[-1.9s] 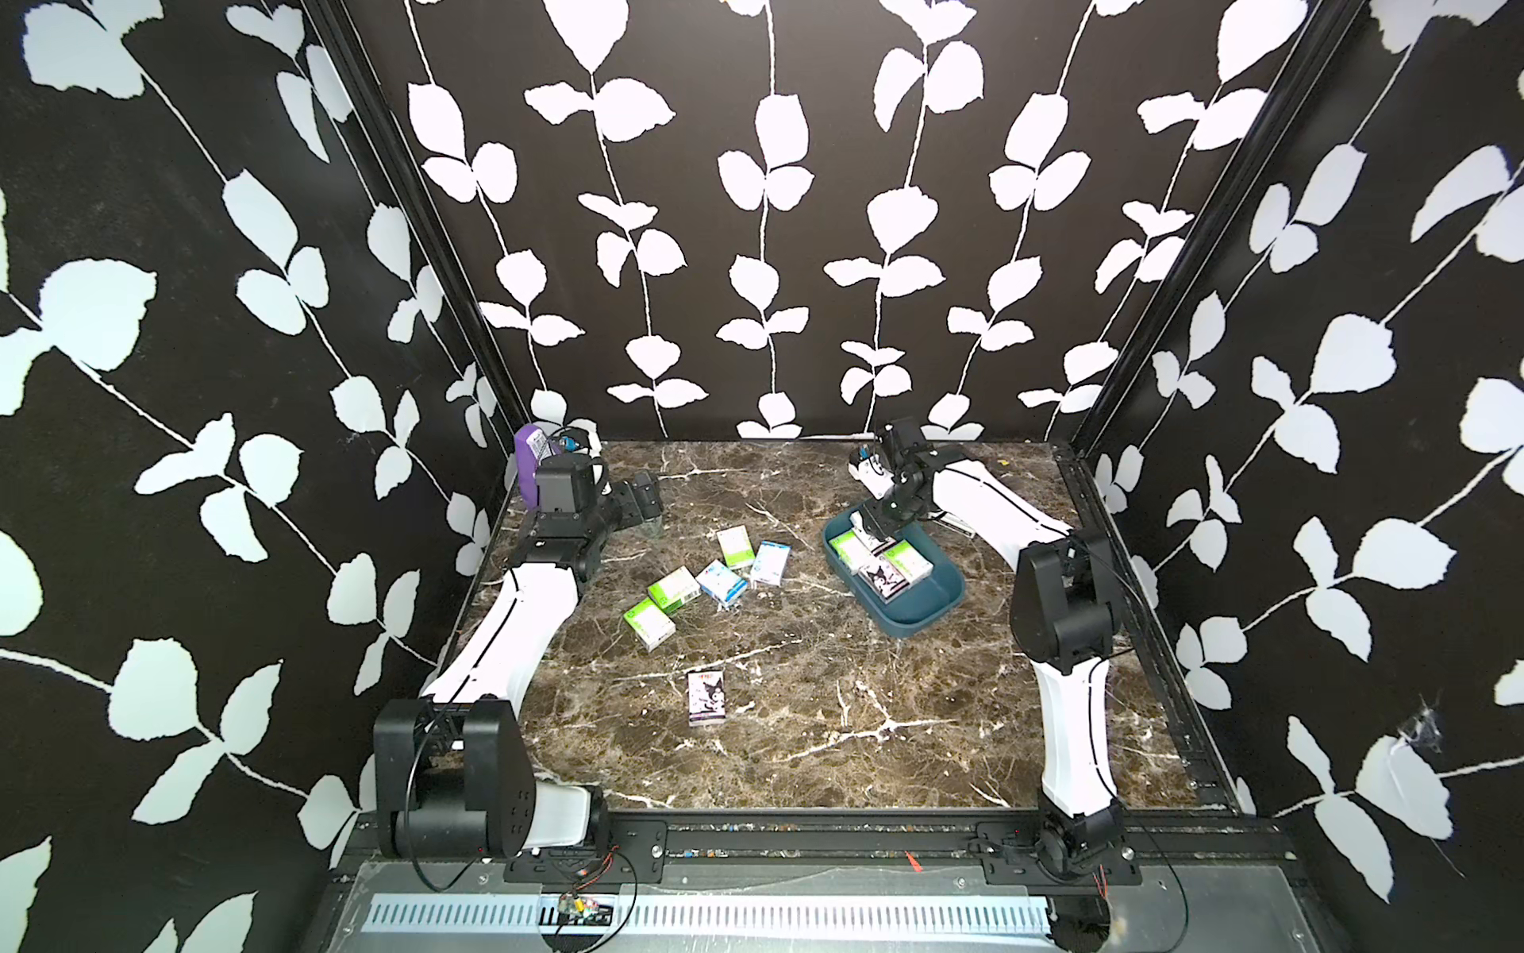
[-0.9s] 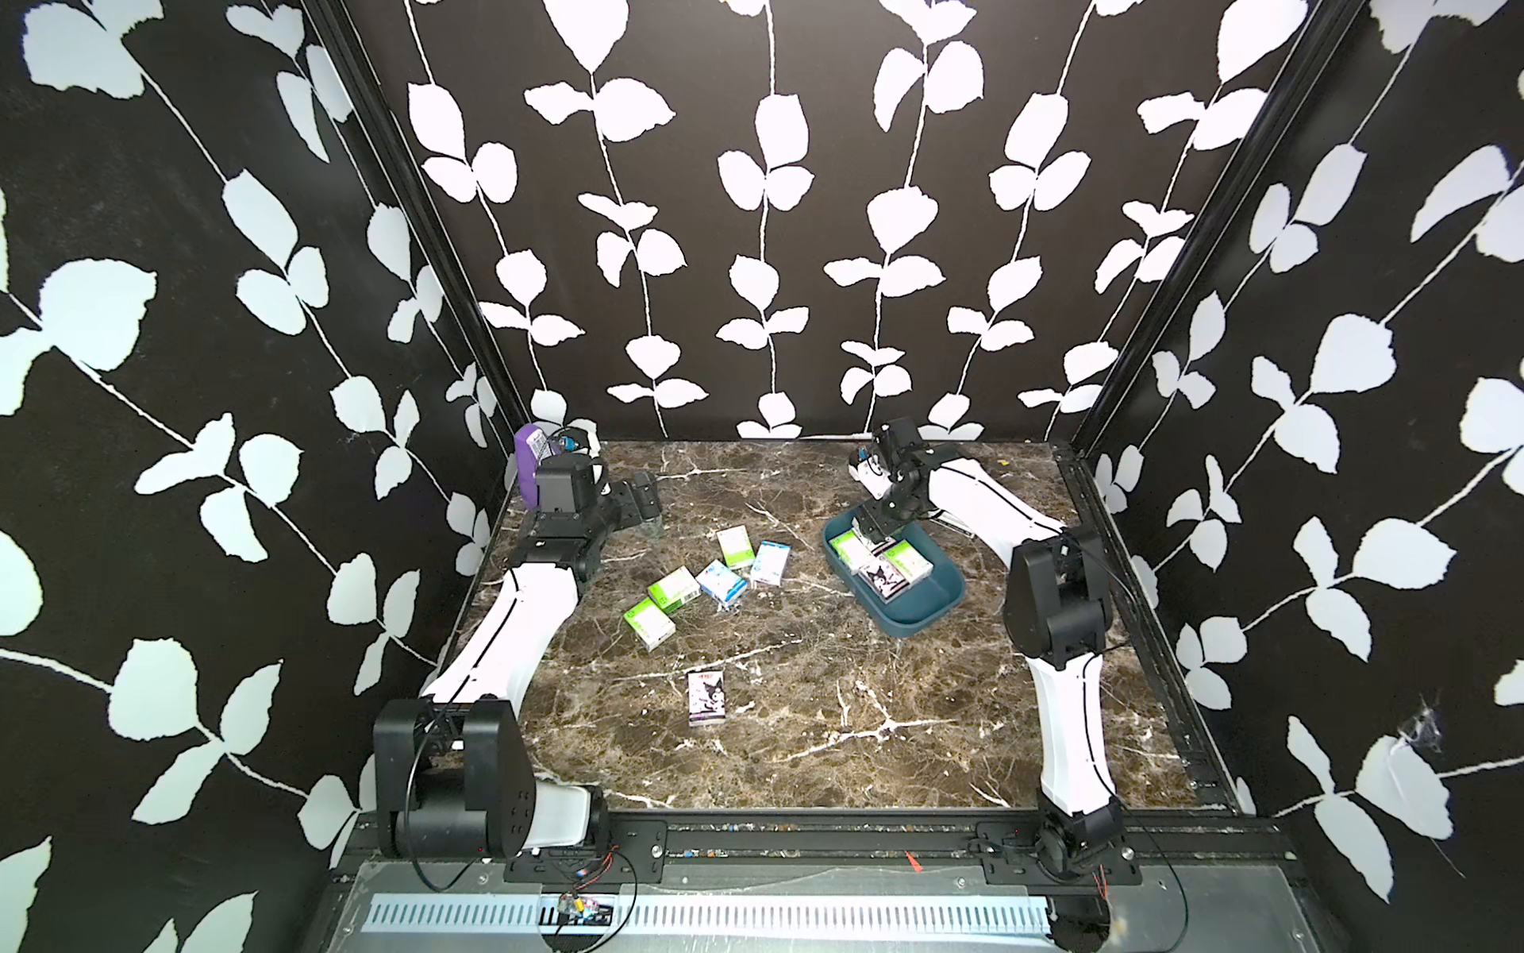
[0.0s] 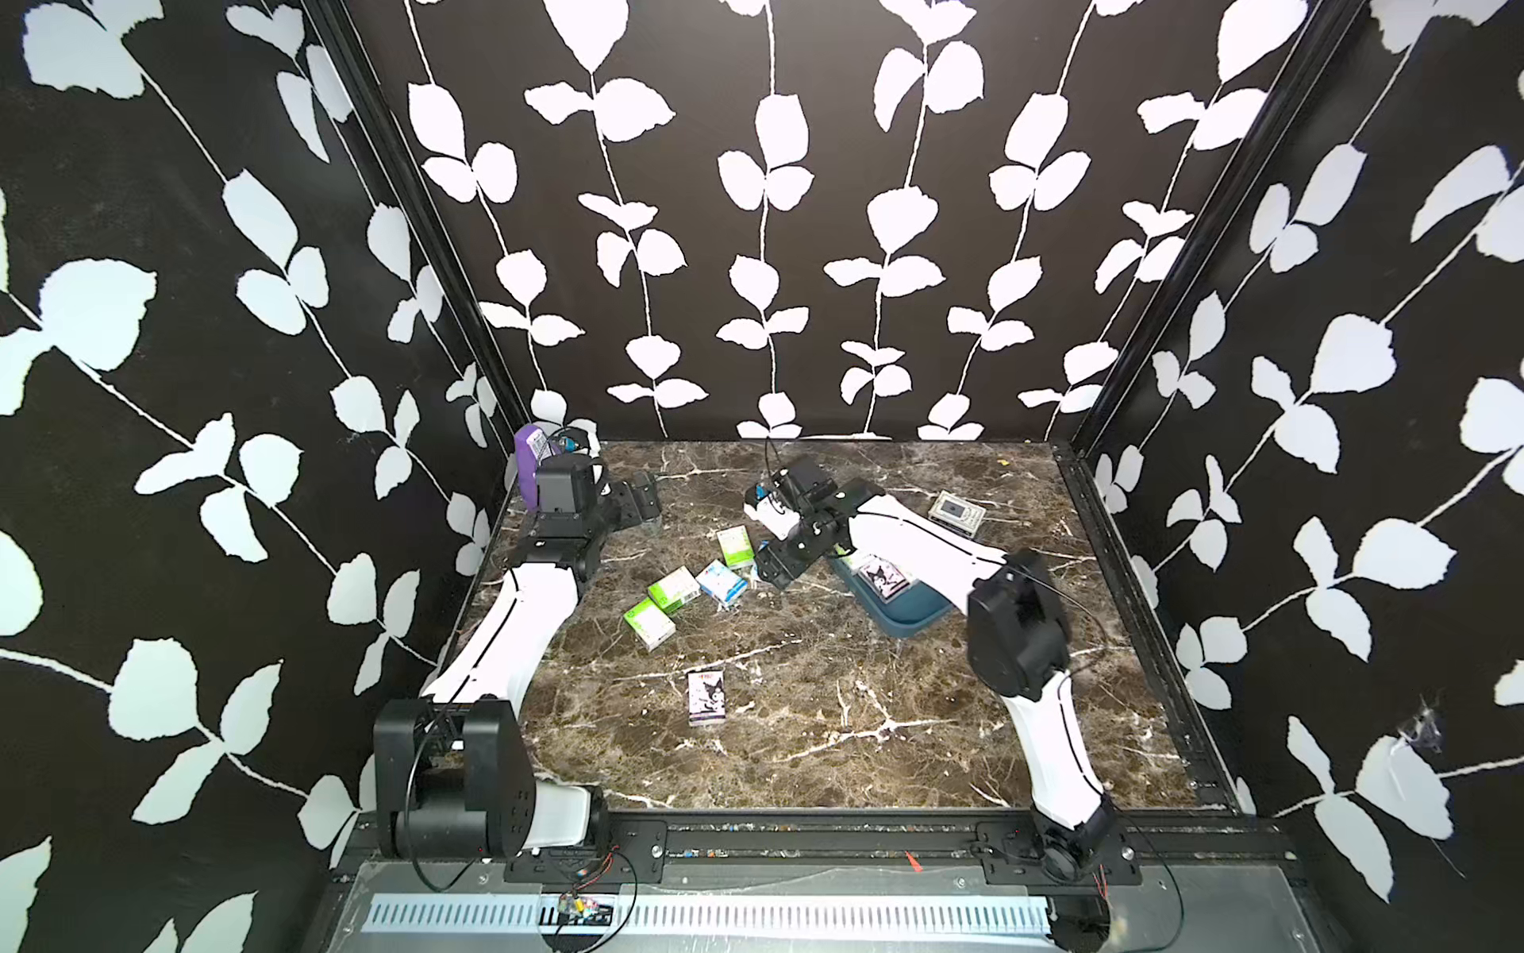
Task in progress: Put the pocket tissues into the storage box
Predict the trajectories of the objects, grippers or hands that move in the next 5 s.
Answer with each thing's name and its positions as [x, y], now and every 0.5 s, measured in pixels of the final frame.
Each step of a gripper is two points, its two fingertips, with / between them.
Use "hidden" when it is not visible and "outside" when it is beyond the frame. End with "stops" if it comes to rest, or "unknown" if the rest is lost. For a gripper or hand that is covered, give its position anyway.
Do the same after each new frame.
pale blue tissue pack: [769, 562] hidden [769, 562] [769, 562] [769, 562] [769, 562] [768, 564] [805, 525] [838, 516] [840, 538] [843, 536]
robot's right gripper: [762, 576]/[794, 548] [752, 583]/[779, 547] [753, 577]/[779, 537] [757, 576]/[783, 537] [758, 578]/[780, 546] [762, 580]/[782, 551] [763, 581]/[780, 557] [785, 534]/[807, 518] [833, 525]/[857, 517] [831, 538]/[856, 532] [834, 540]/[861, 532]

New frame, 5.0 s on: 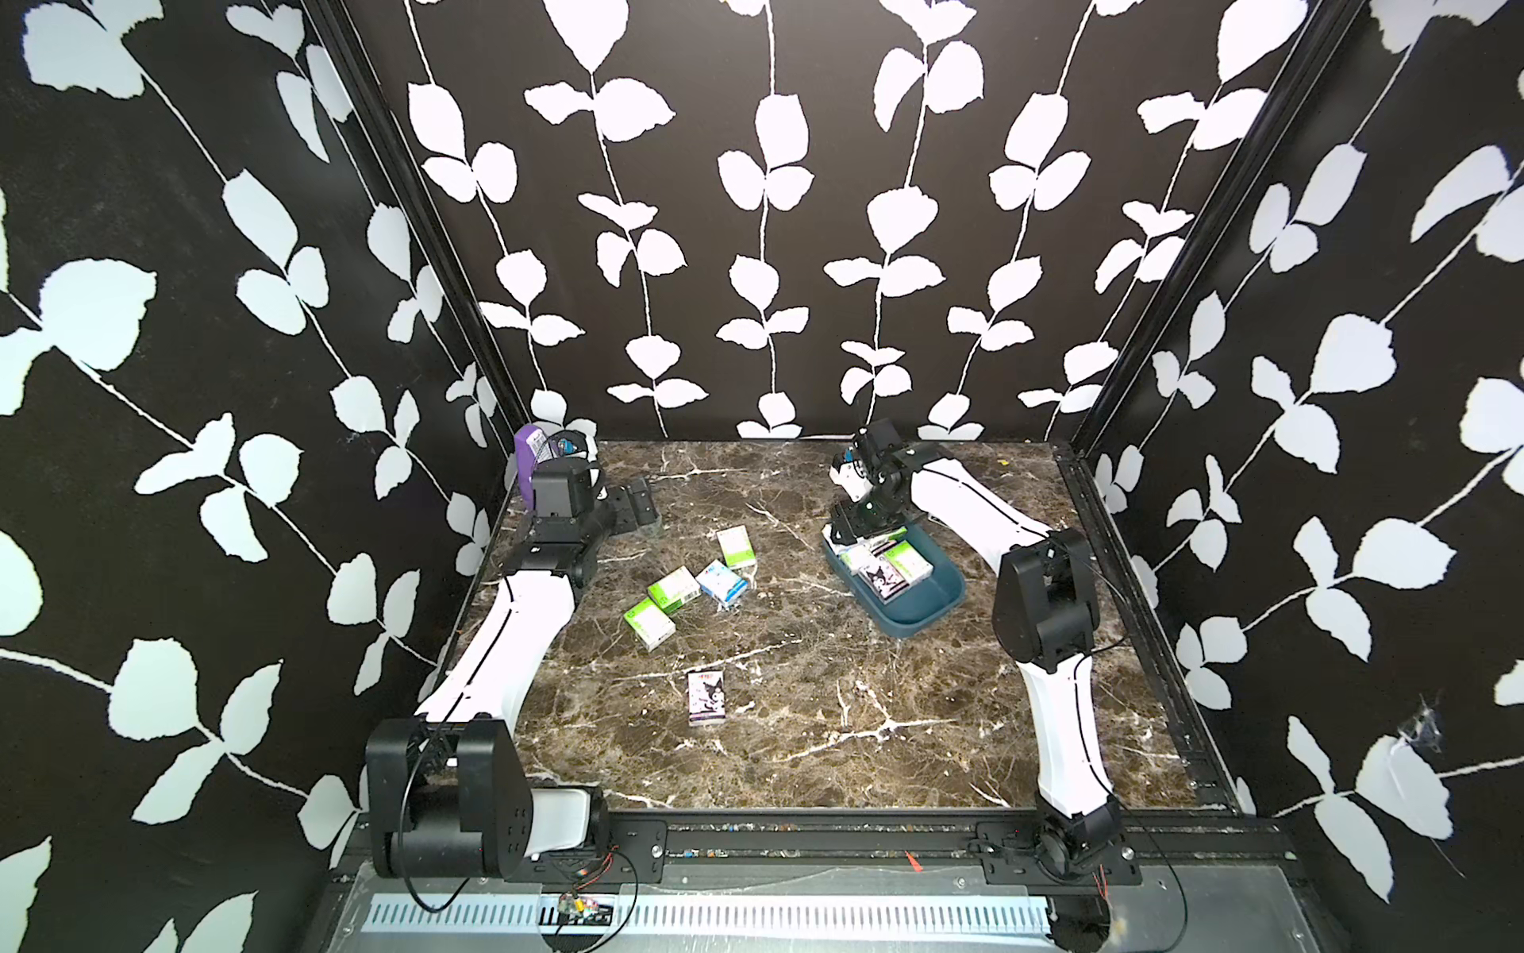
robot's right gripper: [834, 540]/[861, 533] [834, 544]/[866, 534] [835, 538]/[873, 524] [839, 510]/[873, 498] [828, 525]/[854, 516] [834, 536]/[847, 531] [838, 541]/[843, 539] [829, 539]/[851, 530] [873, 517]/[890, 511] [883, 552]/[897, 546] [880, 547]/[894, 541]

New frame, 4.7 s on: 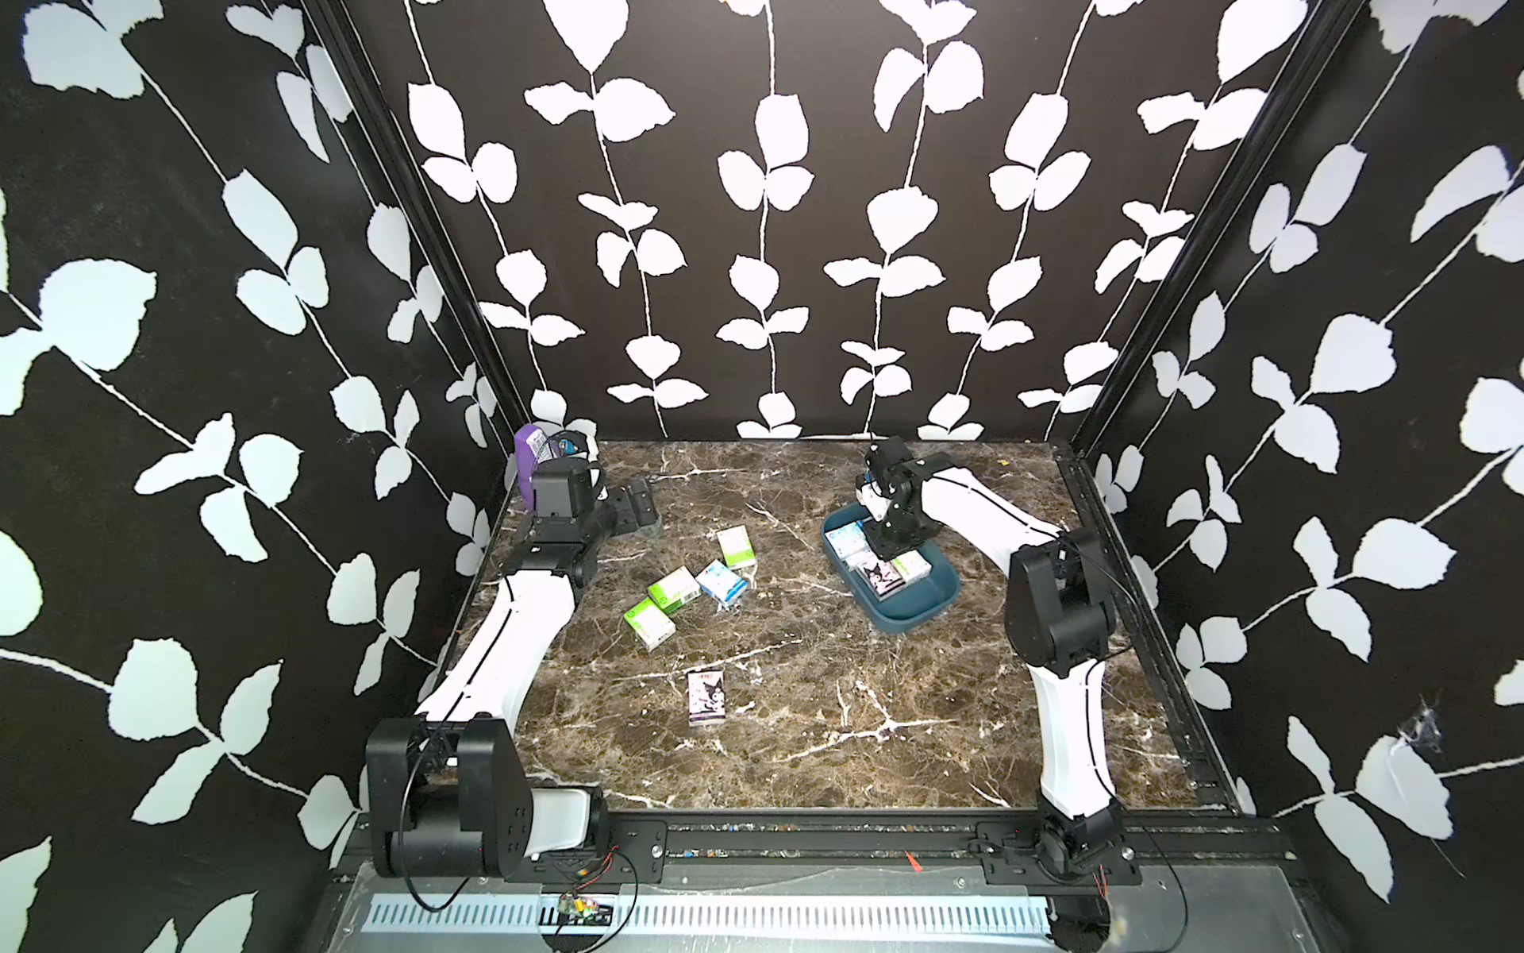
blue and white tissue pack: [721, 584] [721, 584] [721, 584] [721, 584] [721, 584] [721, 584] [721, 584] [721, 584] [717, 584] [726, 562] [835, 525]
robot's right gripper: [880, 556]/[895, 550] [878, 542]/[893, 536] [875, 552]/[889, 545] [864, 534]/[894, 519] [752, 578]/[785, 553] [711, 589]/[747, 562] [707, 595]/[739, 568] [709, 605]/[736, 578] [717, 596]/[731, 582] [734, 573]/[748, 560] [838, 531]/[856, 523]

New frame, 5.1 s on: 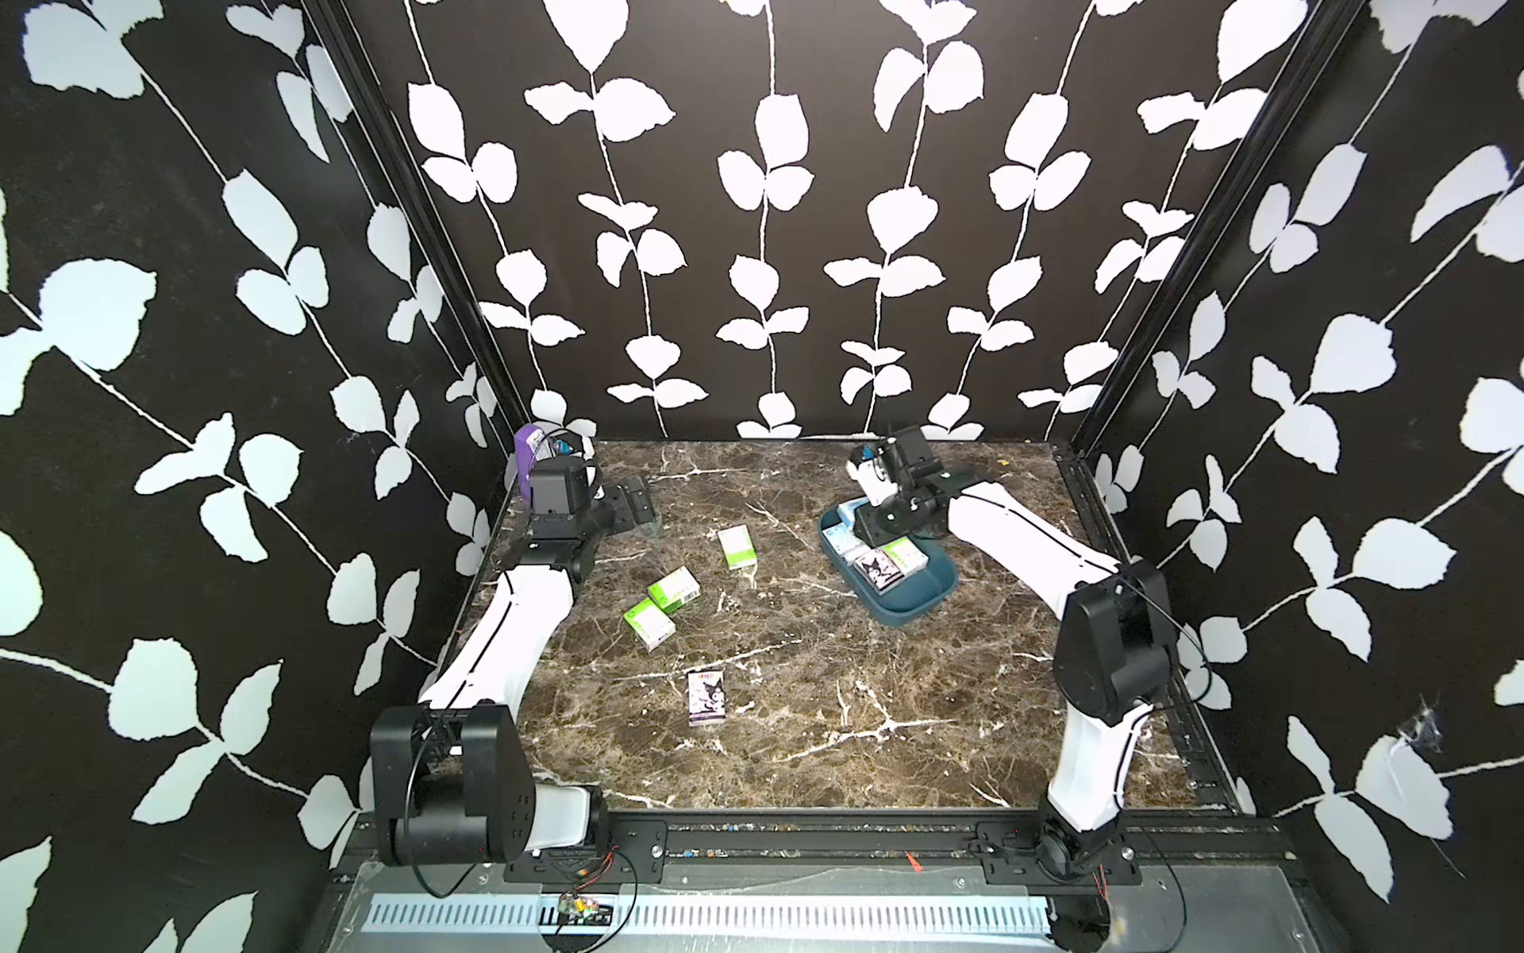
blue and white tissue pack: [857, 517] [876, 560] [881, 562] [864, 565] [861, 565] [860, 565] [860, 565] [860, 567] [863, 567] [863, 560] [848, 551]
robot's right gripper: [855, 533]/[873, 525] [877, 568]/[896, 565] [881, 570]/[904, 572] [845, 562]/[879, 568] [856, 557]/[886, 564] [861, 549]/[883, 552] [859, 558]/[878, 561] [862, 555]/[864, 556] [883, 572]/[884, 573] [885, 553]/[886, 554] [857, 554]/[858, 556]

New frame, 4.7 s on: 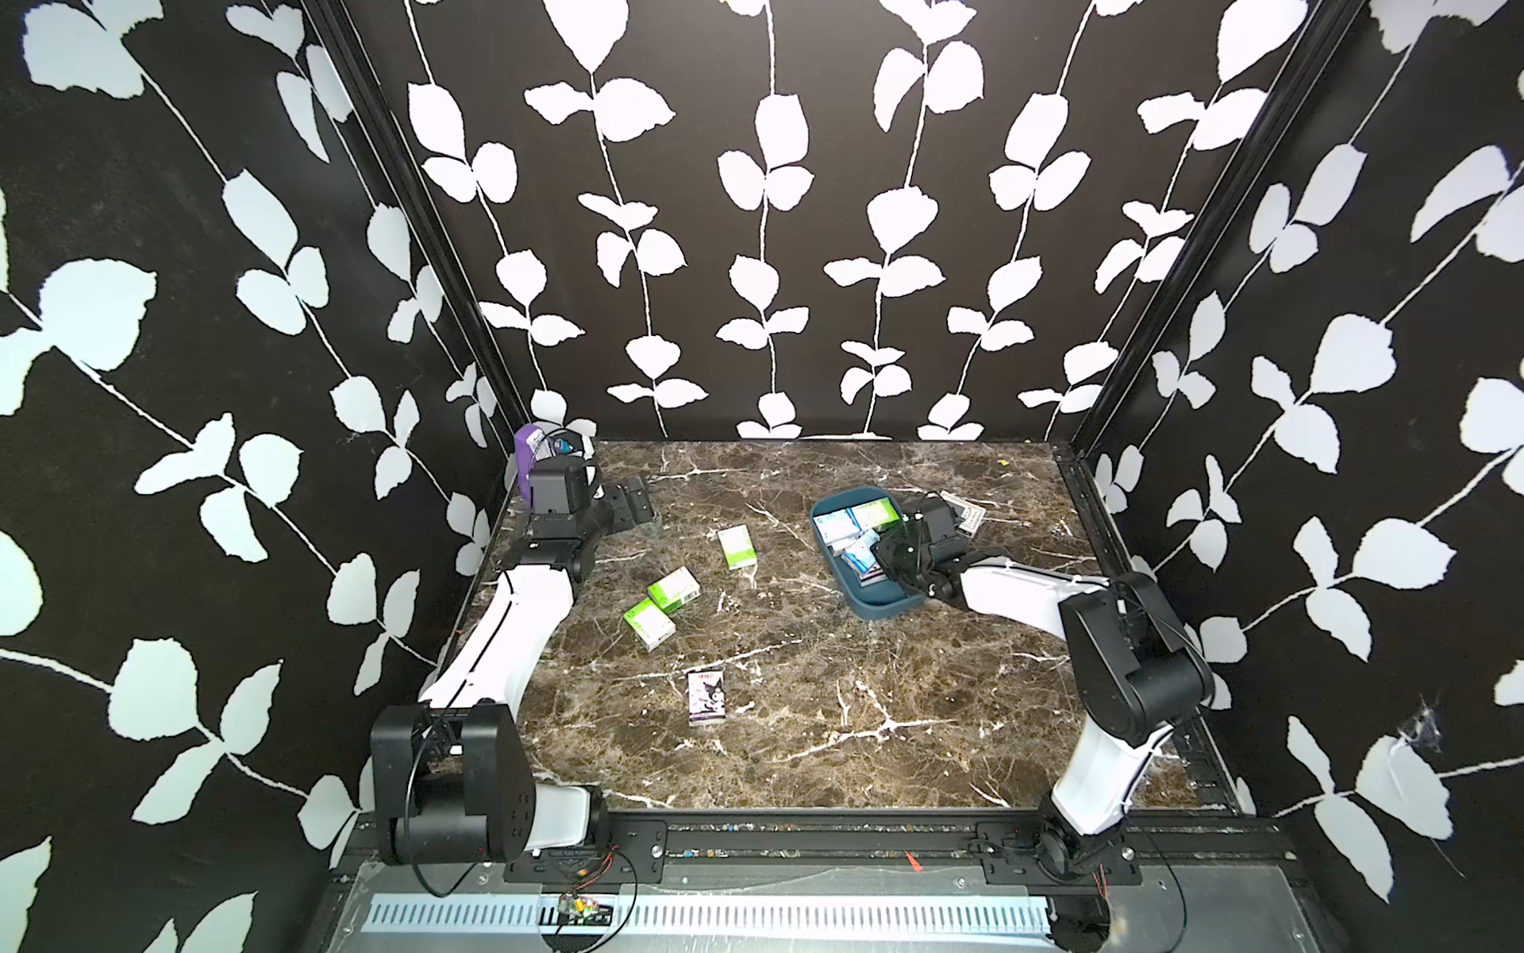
robot's right gripper: [878, 552]/[879, 553] [846, 550]/[853, 564] [858, 543]/[870, 560] [861, 558]/[867, 562] [844, 561]/[851, 564] [837, 552]/[854, 558] [765, 576]/[795, 572] [715, 544]/[756, 532] [722, 562]/[759, 546] [722, 562]/[746, 548] [721, 558]/[735, 550]

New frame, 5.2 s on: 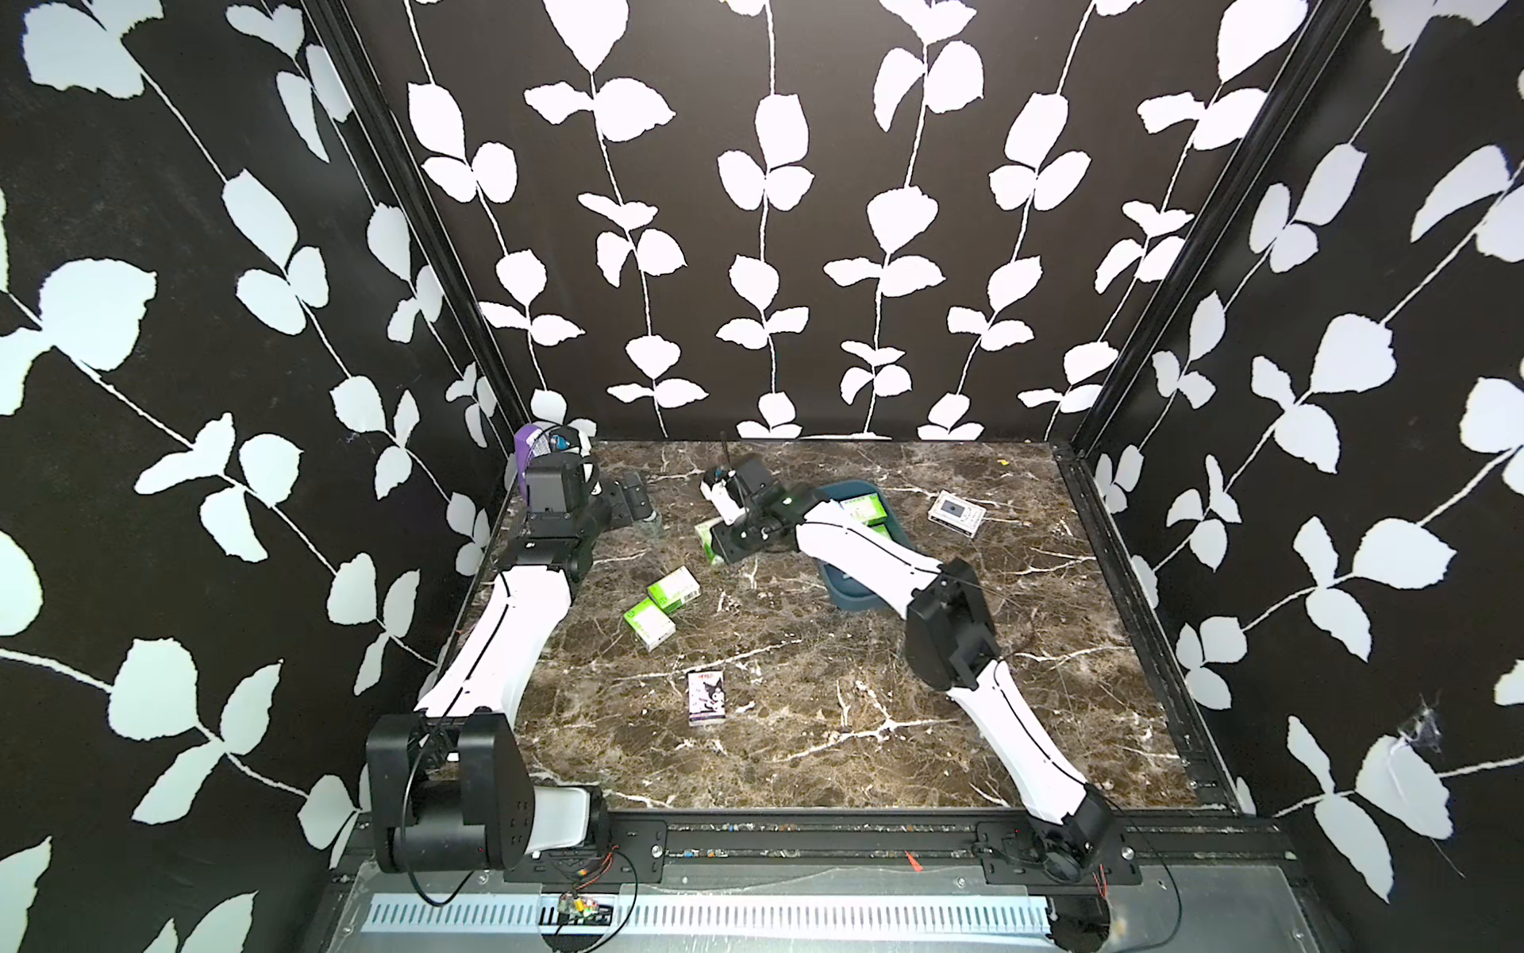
green and white tissue pack: [714, 538] [819, 484] [860, 518] [876, 530] [866, 519] [863, 519] [867, 526] [873, 532] [872, 532] [872, 529] [873, 519]
robot's right gripper: [715, 547]/[730, 540] [818, 492]/[834, 491] [872, 532]/[889, 535] [883, 532]/[900, 539] [882, 520]/[897, 527] [861, 519]/[893, 534] [854, 508]/[892, 522] [869, 521]/[894, 517] [861, 535]/[883, 523] [870, 535]/[885, 527] [877, 531]/[884, 528]

